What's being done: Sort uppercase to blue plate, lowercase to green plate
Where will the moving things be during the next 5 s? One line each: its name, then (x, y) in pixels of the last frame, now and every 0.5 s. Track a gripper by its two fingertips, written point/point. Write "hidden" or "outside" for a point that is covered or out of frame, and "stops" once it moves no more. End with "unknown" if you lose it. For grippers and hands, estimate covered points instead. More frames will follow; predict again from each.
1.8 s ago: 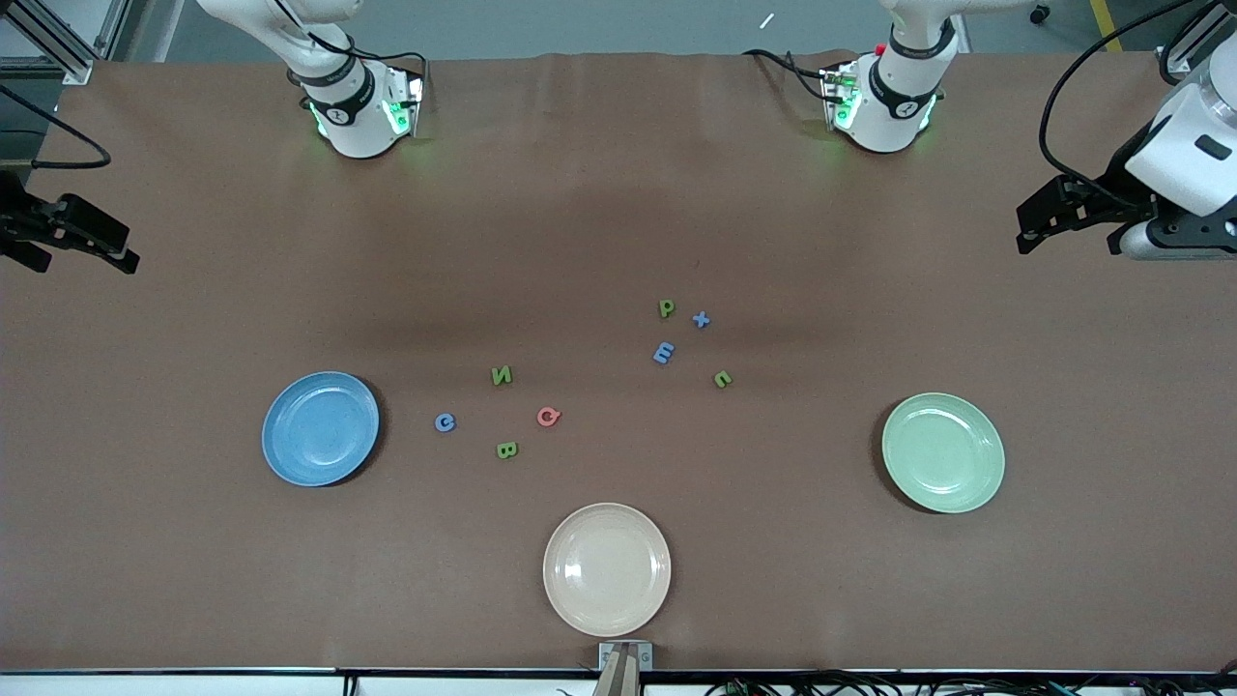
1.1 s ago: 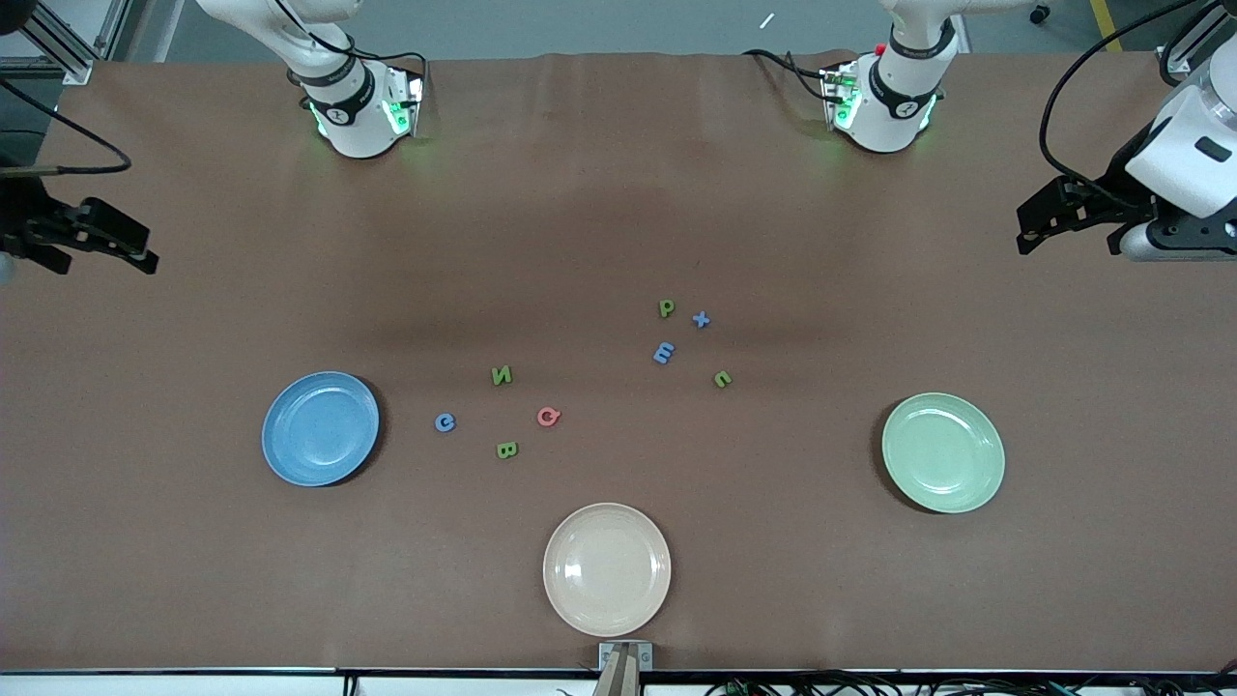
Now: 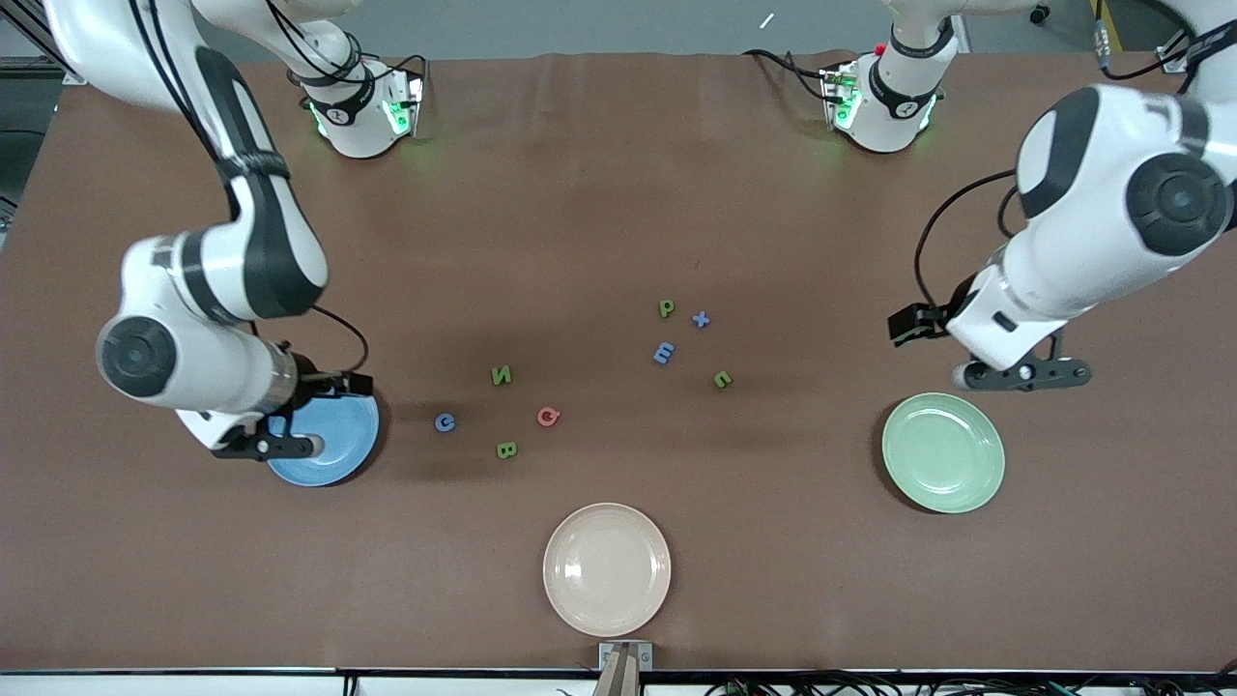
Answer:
blue letter G: (445, 421) (445, 421) hidden hidden hidden hidden hidden hidden (309, 466) stops
robot's left gripper: (897, 343)/(964, 340) (825, 373)/(883, 366) (777, 385)/(824, 375) (744, 391)/(781, 379) (720, 390)/(750, 378) (714, 389)/(738, 378) (714, 388)/(735, 379) (717, 387)/(732, 380) (721, 390)/(733, 384) (769, 427)/(781, 421) (842, 462)/(856, 455)
robot's right gripper: (308, 391)/(366, 391) (395, 429)/(445, 437) (421, 425)/(466, 437) (432, 418)/(470, 429) (441, 422)/(460, 427) (429, 431)/(447, 436) (336, 445)/(355, 448) (273, 448)/(296, 448) (301, 440)/(351, 447) (428, 412)/(477, 426) (474, 387)/(522, 396)

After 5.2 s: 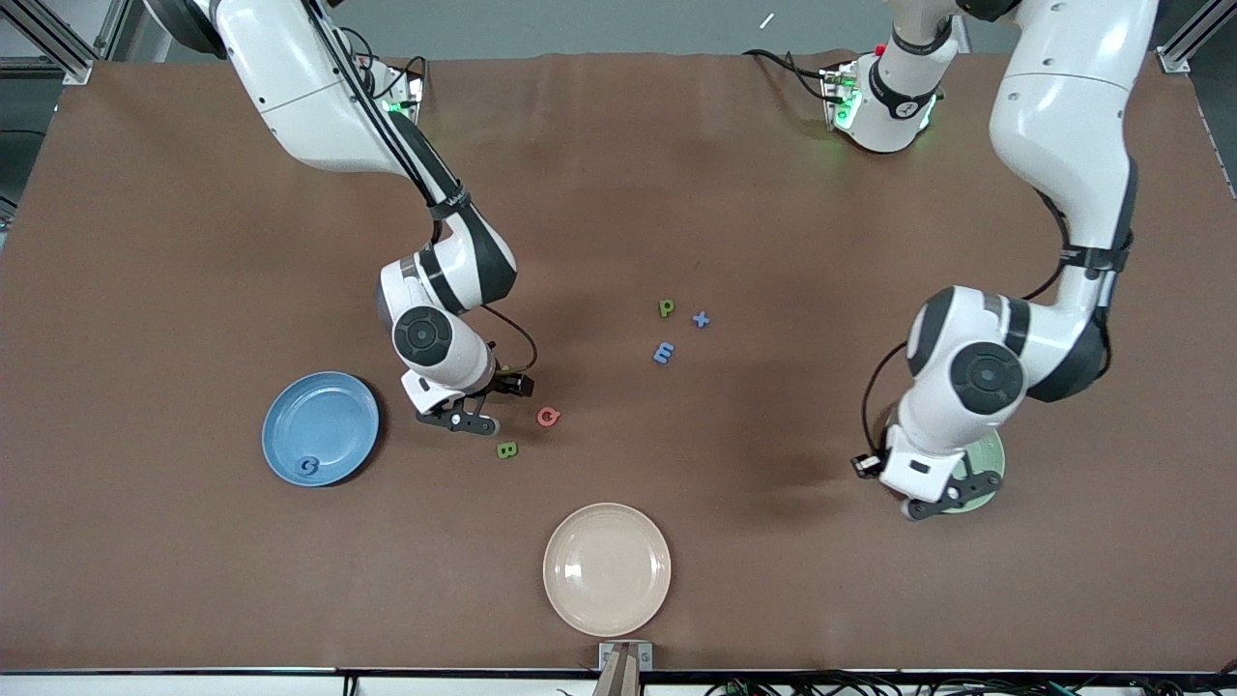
green letter N: (501, 375) hidden hidden (404, 420) hidden hidden hidden hidden (356, 443) stops
robot's left gripper: (873, 471)/(887, 465) (938, 476)/(953, 471) (952, 470)/(973, 464) (935, 467)/(989, 452) (847, 432)/(900, 416) (777, 388)/(823, 367) (718, 355)/(759, 333) (700, 337)/(731, 318) (702, 335)/(727, 317) (694, 327)/(715, 311) (692, 322)/(709, 310)
robot's right gripper: (472, 382)/(520, 391) (488, 375)/(523, 380) (499, 373)/(516, 375) (454, 396)/(472, 398) (339, 430)/(357, 430) (320, 432)/(355, 433) (343, 438)/(386, 444) (435, 435)/(474, 454) (469, 441)/(501, 469) (494, 441)/(520, 474) (508, 445)/(521, 463)

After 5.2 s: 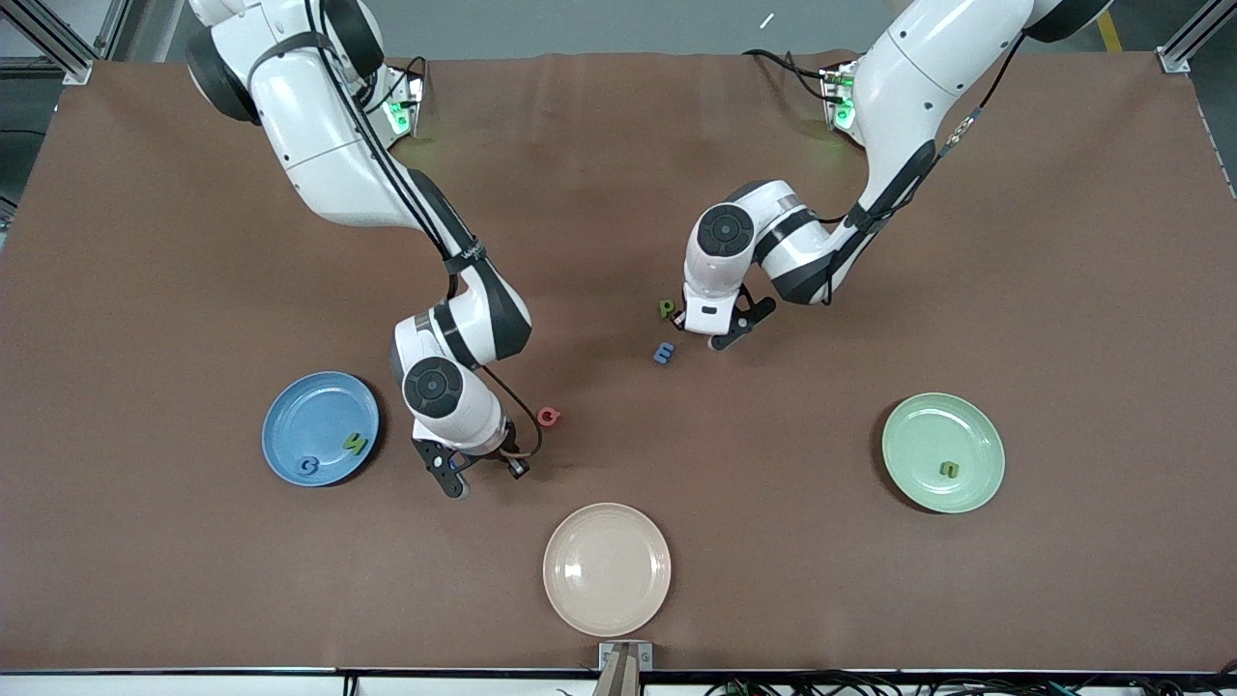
robot's left gripper: (694, 321)/(706, 312) (704, 347)/(714, 338) (758, 398)/(770, 389) (846, 431)/(858, 423) (923, 442)/(937, 435) (932, 440)/(945, 433) (923, 450)/(962, 431) (853, 448)/(902, 427) (767, 423)/(809, 400) (702, 399)/(737, 373) (664, 385)/(691, 357)
robot's right gripper: (509, 447)/(520, 461) (507, 447)/(515, 458) (453, 440)/(465, 449) (365, 436)/(379, 441) (307, 430)/(322, 432) (307, 423)/(340, 428) (347, 425)/(399, 436) (462, 420)/(508, 443) (514, 411)/(557, 435) (531, 410)/(564, 427) (538, 417)/(554, 425)

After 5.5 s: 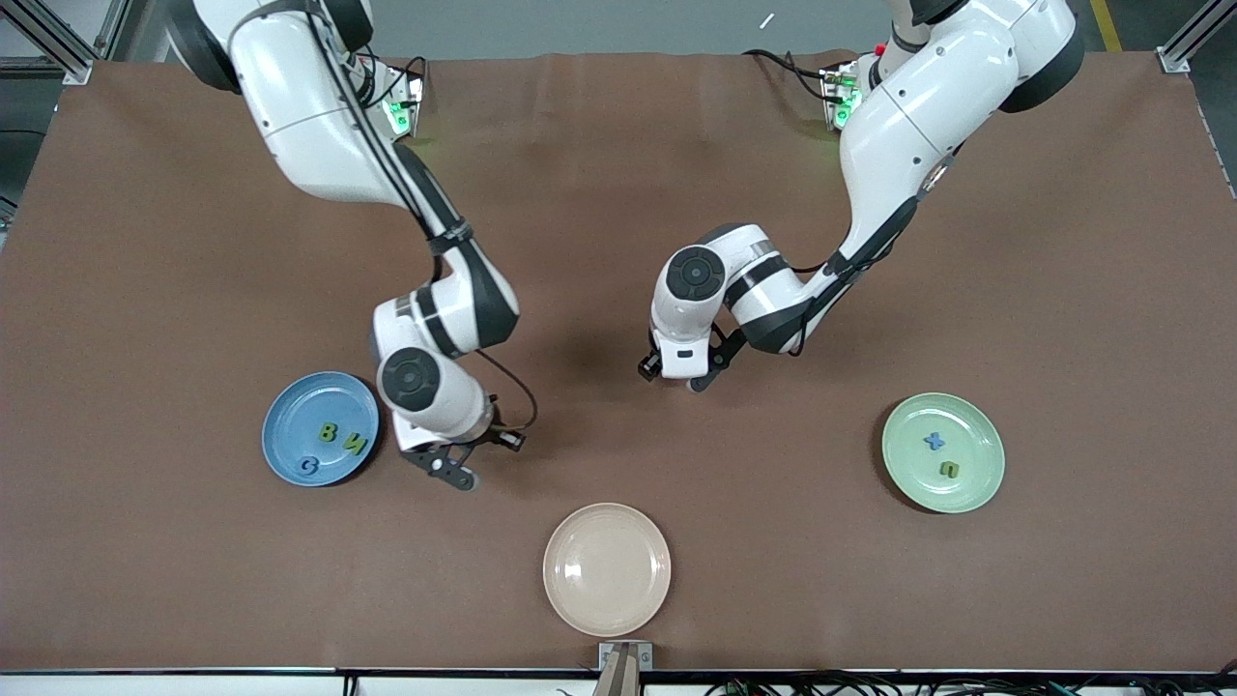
robot's left gripper: (654, 370)/(679, 342) (656, 366)/(677, 339) (658, 364)/(677, 339) (657, 361)/(672, 341) (663, 365)/(675, 349) (710, 412)/(724, 396) (781, 462)/(797, 446) (860, 481)/(878, 467) (901, 470)/(921, 459) (908, 458)/(929, 446) (900, 465)/(945, 440)
robot's right gripper: (492, 432)/(508, 440) (366, 451)/(386, 455) (302, 447)/(322, 447) (282, 440)/(308, 439) (243, 454)/(297, 452) (182, 451)/(246, 447) (114, 390)/(187, 385) (67, 322)/(145, 318) (43, 288)/(124, 285) (59, 273)/(139, 270) (63, 260)/(143, 260)

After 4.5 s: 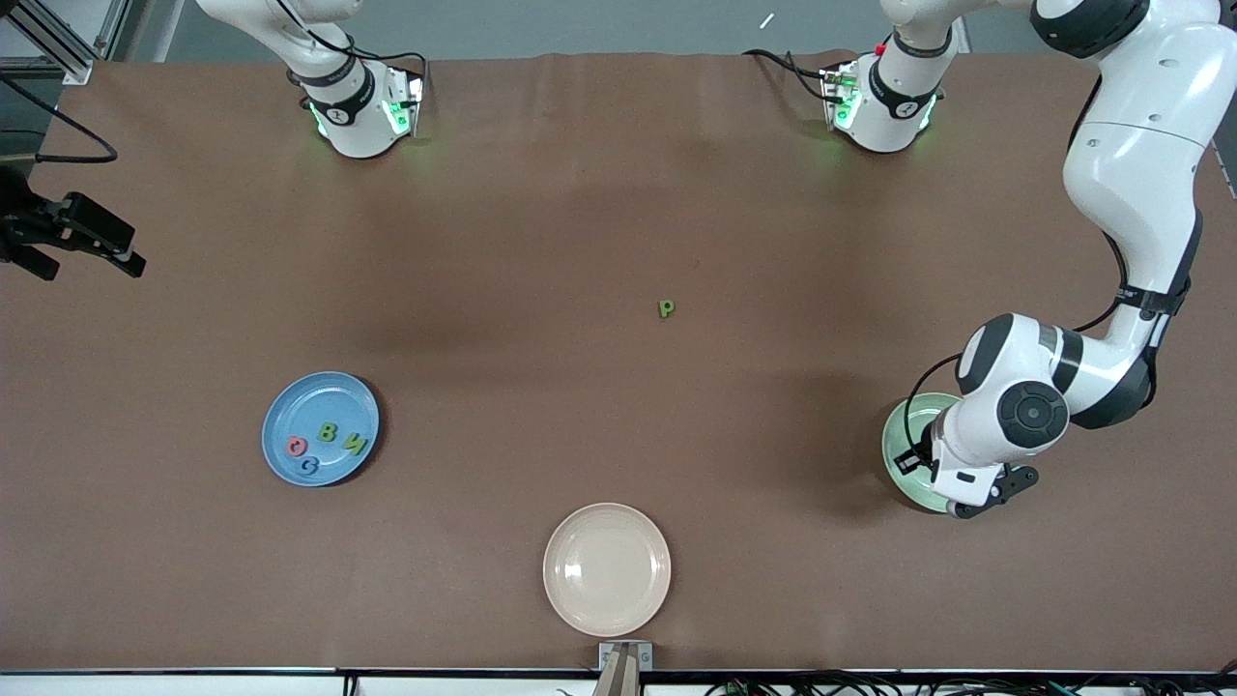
robot's left gripper: (908, 458)/(929, 446) (901, 464)/(946, 440) (816, 438)/(862, 413) (741, 387)/(783, 369) (678, 346)/(715, 334) (650, 321)/(683, 315) (654, 316)/(681, 312) (655, 312)/(680, 307) (654, 311)/(678, 306) (657, 312)/(671, 308) (678, 338)/(691, 333)
robot's right gripper: (60, 274)/(140, 270) (64, 260)/(144, 260) (51, 246)/(135, 246) (49, 241)/(134, 240) (49, 240)/(134, 240) (45, 240)/(130, 240) (46, 242)/(130, 243) (43, 249)/(127, 251) stops

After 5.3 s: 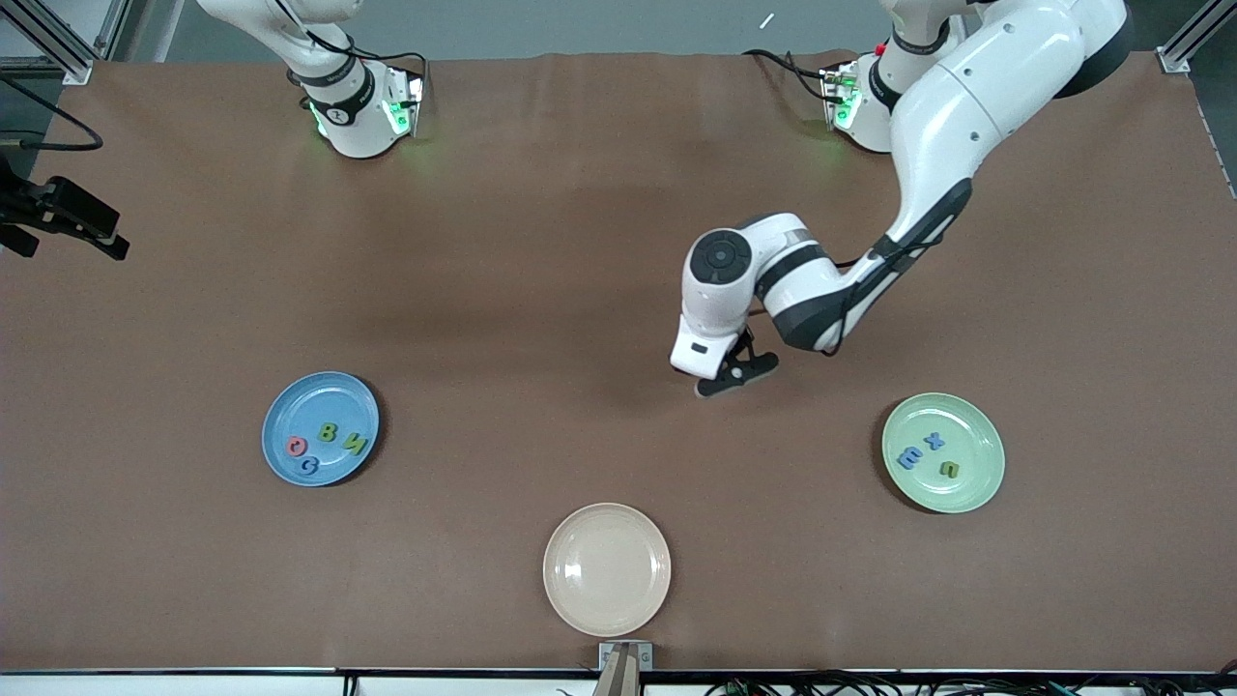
robot's left gripper: (704, 372)/(718, 366) (782, 420)/(798, 415) (877, 450)/(894, 447) (958, 454)/(976, 453) (963, 445)/(979, 443) (962, 445)/(994, 441) (982, 461)/(1042, 453) (1027, 461)/(1099, 449) (1049, 415)/(1131, 399) (1041, 385)/(1124, 372) (1057, 349)/(1142, 339)

